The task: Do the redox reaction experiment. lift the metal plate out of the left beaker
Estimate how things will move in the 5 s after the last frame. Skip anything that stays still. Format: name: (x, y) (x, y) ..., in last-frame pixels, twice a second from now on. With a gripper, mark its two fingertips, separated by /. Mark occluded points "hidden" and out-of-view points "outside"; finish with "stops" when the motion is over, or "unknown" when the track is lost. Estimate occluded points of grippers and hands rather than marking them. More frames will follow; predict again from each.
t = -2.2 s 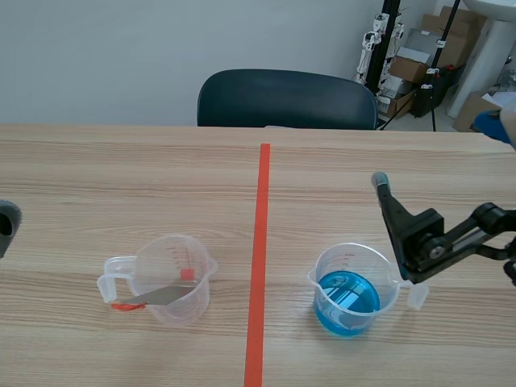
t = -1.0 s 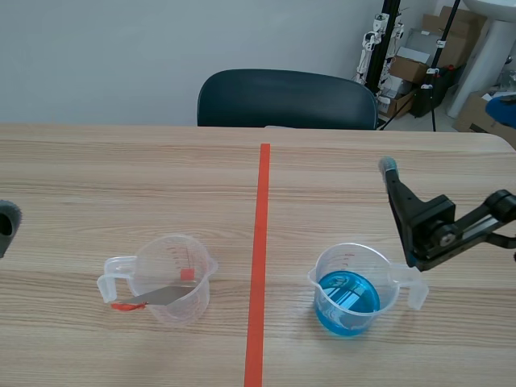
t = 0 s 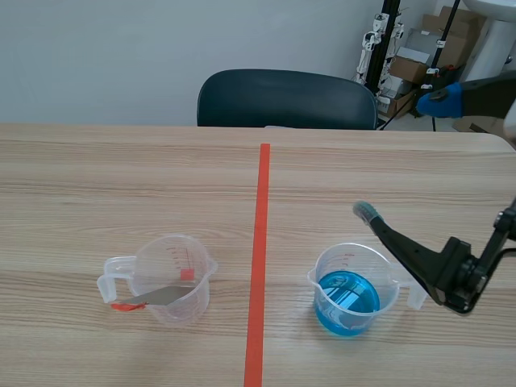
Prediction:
robot's right gripper: (368, 206)/(427, 108) (387, 238)/(414, 124) (391, 260)/(398, 131) (379, 313)/(378, 168) (366, 313)/(372, 165) (330, 295)/(340, 153) (292, 308)/(297, 195) (242, 318)/(245, 210) (202, 346)/(198, 232) (168, 344)/(164, 227) (136, 363)/(127, 240)

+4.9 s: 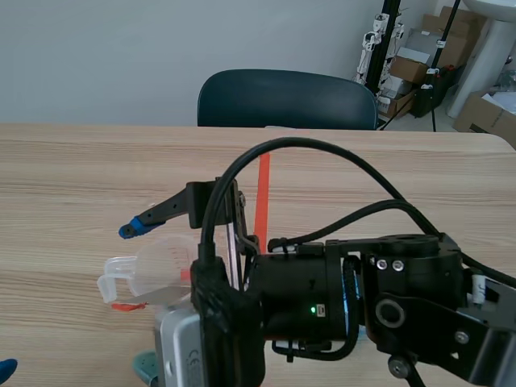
metal plate with orange tab: (155, 297) (155, 297) (155, 297) (155, 294) (155, 292) (155, 289) (154, 285) (154, 279) (155, 270) (157, 262) (162, 257)
robot's right gripper: (141, 359)/(132, 236) (128, 356)/(122, 240) (132, 316)/(131, 266) (131, 306)/(131, 275) (131, 297)/(131, 284) (130, 288)/(131, 284) (133, 277)/(134, 274) (133, 266)/(133, 263) (144, 239)/(145, 236) (146, 225)/(147, 222) (162, 208)/(163, 206)

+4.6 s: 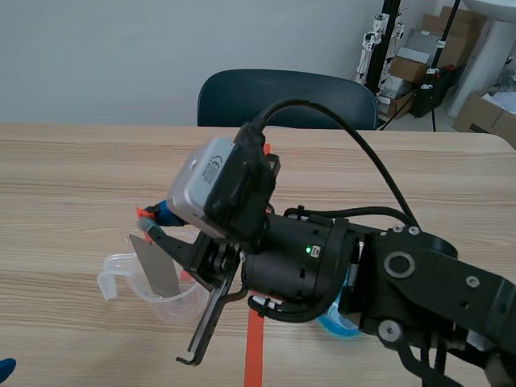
metal plate with orange tab: (157, 260) (163, 257) (168, 253) (168, 240) (158, 214) (152, 191) (161, 162) (158, 160) (154, 158) (153, 152) (153, 150)
robot's right gripper: (152, 218)/(153, 216) (165, 209)/(167, 207) (166, 208)/(168, 207) (166, 170)/(168, 169) (156, 136)/(158, 135) (153, 101)/(155, 100) (175, 56)/(177, 55) (162, 54)/(163, 54) (150, 43)/(152, 42) (147, 25)/(148, 24) (147, 25)/(148, 24)

